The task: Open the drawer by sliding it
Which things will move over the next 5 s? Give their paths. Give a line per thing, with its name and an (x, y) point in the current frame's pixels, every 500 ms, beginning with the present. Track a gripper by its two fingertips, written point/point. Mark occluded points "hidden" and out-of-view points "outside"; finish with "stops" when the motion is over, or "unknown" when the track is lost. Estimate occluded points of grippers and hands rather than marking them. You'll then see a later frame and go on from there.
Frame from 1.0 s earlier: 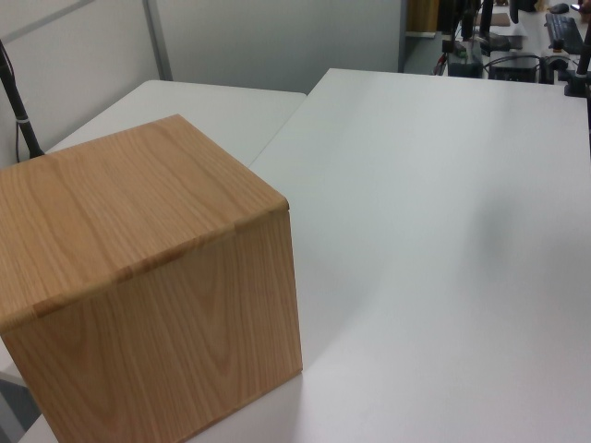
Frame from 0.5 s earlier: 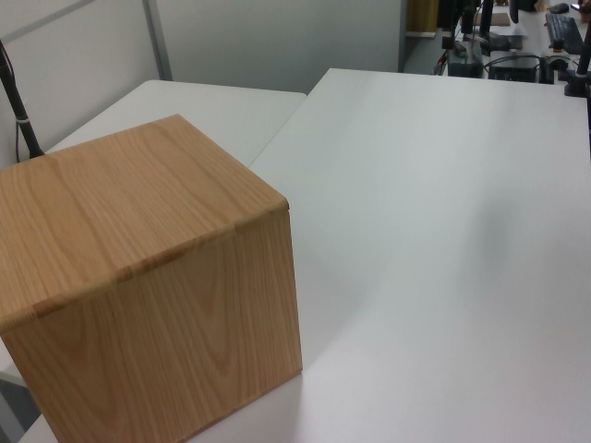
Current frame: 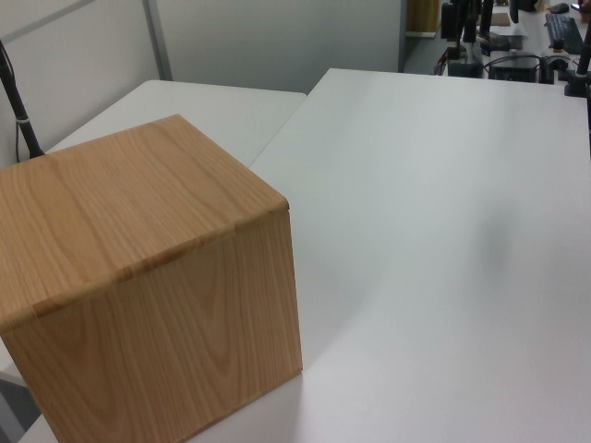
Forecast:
wooden drawer: hidden hidden hidden hidden hidden hidden hidden (192, 219) (255, 193) (300, 177) (306, 176)
gripper: (470, 44)/(455, 60) (456, 70)/(436, 76) (385, 106)/(352, 96) (326, 147)/(290, 134) (285, 195)/(248, 182) (262, 194)/(232, 181) (246, 185)/(239, 181) (267, 176)/(260, 174) (324, 155)/(318, 153) (368, 137)/(363, 136) (388, 139)/(372, 135)

